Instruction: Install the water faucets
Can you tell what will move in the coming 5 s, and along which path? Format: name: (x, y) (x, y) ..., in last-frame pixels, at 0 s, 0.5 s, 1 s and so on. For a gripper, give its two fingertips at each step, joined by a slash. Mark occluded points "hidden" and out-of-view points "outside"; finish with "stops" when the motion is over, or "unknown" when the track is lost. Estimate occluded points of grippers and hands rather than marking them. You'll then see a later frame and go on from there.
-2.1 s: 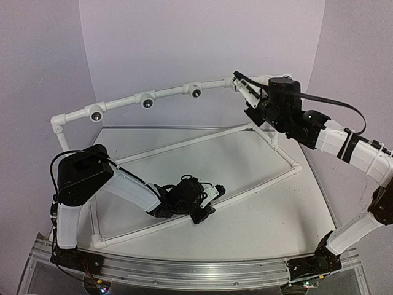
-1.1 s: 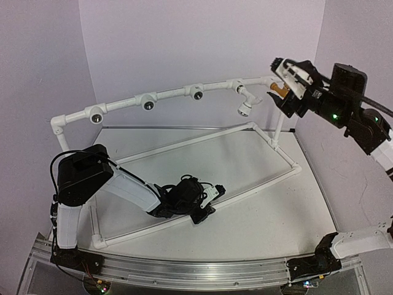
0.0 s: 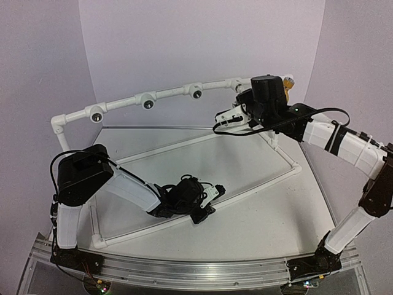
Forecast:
white plastic faucet: (246, 100) (249, 91) (252, 94) (252, 96) (251, 96) (247, 97) (246, 99) (246, 99) hidden hidden hidden
right gripper: (247, 103)/(242, 94) (241, 92)/(251, 91) (253, 105)/(268, 88) (257, 111)/(273, 88) (247, 103)/(260, 92) (238, 98)/(241, 87) (256, 104)/(256, 88) (264, 94)/(280, 72) (247, 100)/(261, 83) (239, 104)/(250, 89) (246, 105)/(250, 89)

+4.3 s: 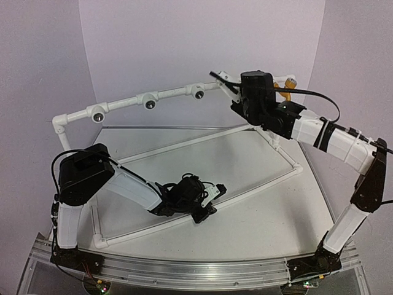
right gripper: (236, 103)/(249, 89) (243, 105)/(250, 89) (251, 106)/(250, 88) (258, 108)/(251, 88) (253, 101)/(250, 92) (253, 97)/(257, 91) (272, 97)/(267, 78) (257, 116)/(256, 86) (241, 107)/(251, 89) (250, 101)/(251, 75) (256, 102)/(253, 76)

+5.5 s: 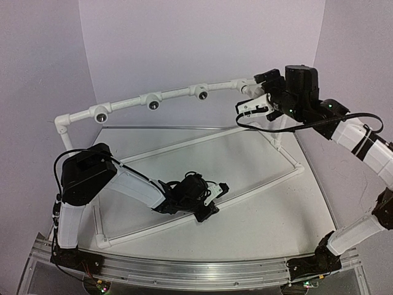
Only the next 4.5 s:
left gripper: (201, 220)/(200, 210) (201, 220)/(200, 210) (201, 220)/(200, 210) (201, 220)/(200, 210) (201, 220)/(200, 210) (201, 220)/(200, 210) (201, 220)/(200, 210) (201, 219)/(200, 210) (192, 173)/(190, 165) (182, 126)/(181, 120)
right gripper: (261, 103)/(254, 77) (255, 99)/(250, 85) (254, 101)/(249, 88) (255, 104)/(249, 90) (256, 108)/(249, 91) (257, 104)/(252, 85) (259, 97)/(256, 77) (261, 91)/(259, 69) (275, 94)/(277, 80) (289, 96)/(294, 90)

